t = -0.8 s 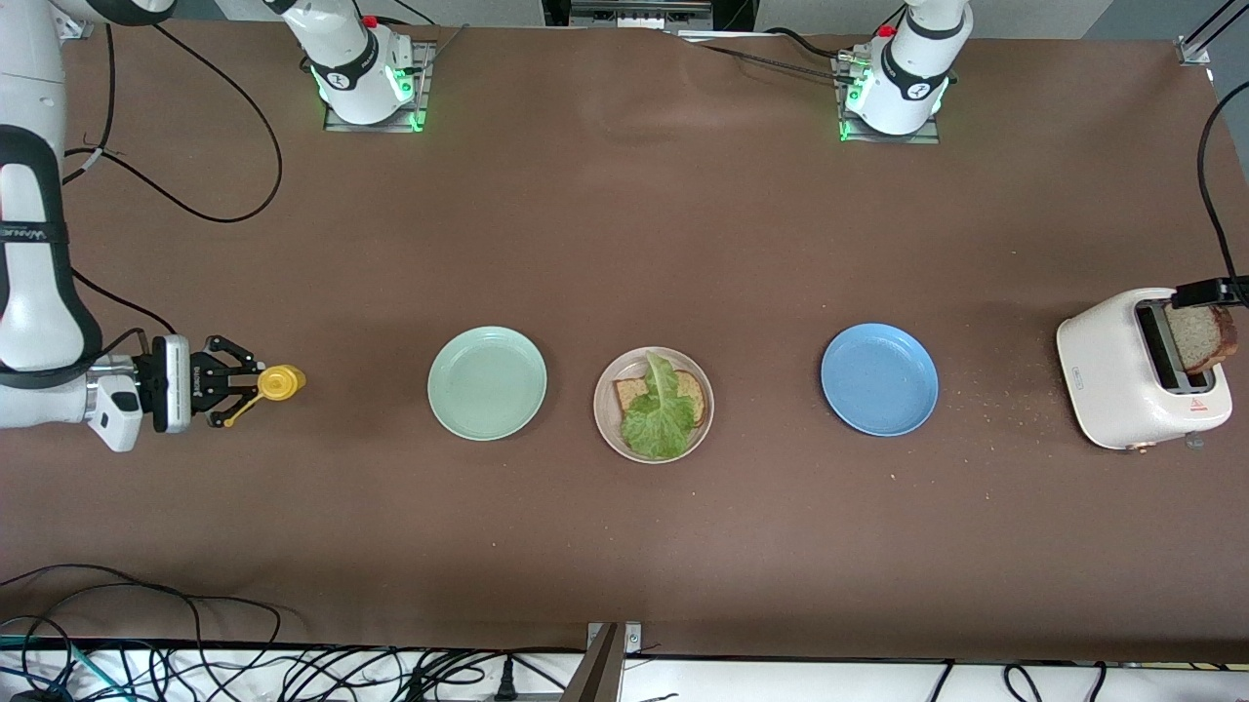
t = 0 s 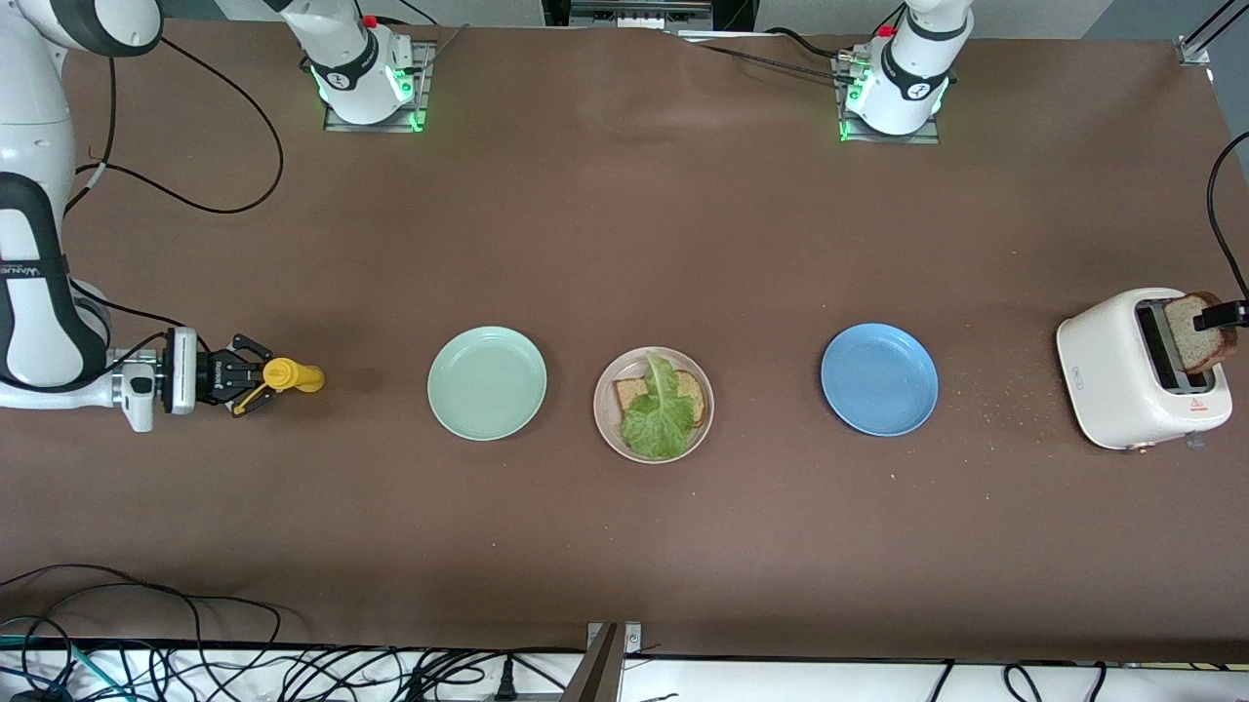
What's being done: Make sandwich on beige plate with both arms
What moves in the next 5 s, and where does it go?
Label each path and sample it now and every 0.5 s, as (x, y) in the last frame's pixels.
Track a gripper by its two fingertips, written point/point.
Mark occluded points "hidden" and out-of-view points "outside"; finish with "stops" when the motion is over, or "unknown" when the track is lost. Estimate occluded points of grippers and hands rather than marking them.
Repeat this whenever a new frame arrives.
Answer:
slice of bread: (1196, 335) (1201, 334) (1207, 339) (1186, 341) (1029, 338) (867, 350) (795, 370) (733, 387) (688, 398) (662, 400) (654, 400)
robot's left gripper: (1200, 322)/outside (1222, 320)/(1230, 319) outside (1232, 319)/(1237, 319) (1062, 324)/(1064, 325) (899, 342)/(899, 343) (835, 361)/(836, 361) (762, 383)/(763, 383) (713, 392)/(714, 391) (688, 391)/(689, 391) (675, 390)/(676, 390)
robot's right gripper: (301, 381)/(301, 370) (303, 387)/(304, 369) (279, 402)/(281, 351) (209, 403)/(217, 351) (117, 400)/(137, 350) (59, 355)/(95, 320) (22, 305)/(84, 295) (63, 288)/(133, 292) (97, 299)/(168, 304) (109, 285)/(184, 287) (111, 291)/(186, 294)

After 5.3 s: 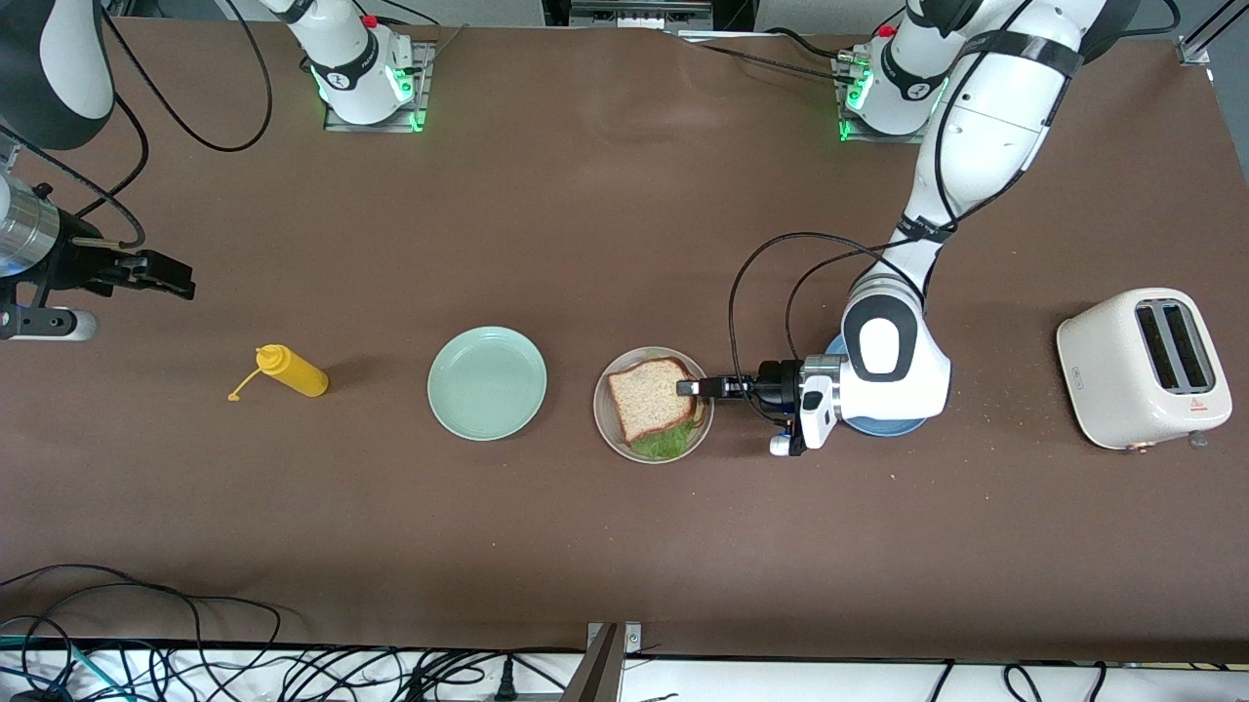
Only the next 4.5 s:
robot's left gripper: (676, 388)/(677, 388) (676, 395)/(690, 397) (688, 400)/(711, 402) (730, 405)/(759, 407) (837, 398)/(877, 401) (979, 372)/(1035, 374) (1029, 344)/(1098, 342) (1030, 298)/(1106, 295) (1042, 264)/(1122, 261) (1060, 233)/(1141, 234)
robot's right gripper: (112, 290)/(187, 292) (91, 283)/(169, 288) (65, 270)/(146, 280) (33, 295)/(118, 307) (16, 287)/(102, 298) (8, 282)/(93, 294) (6, 283)/(89, 298) outside/(83, 295) (0, 271)/(82, 287) (52, 297)/(121, 311)

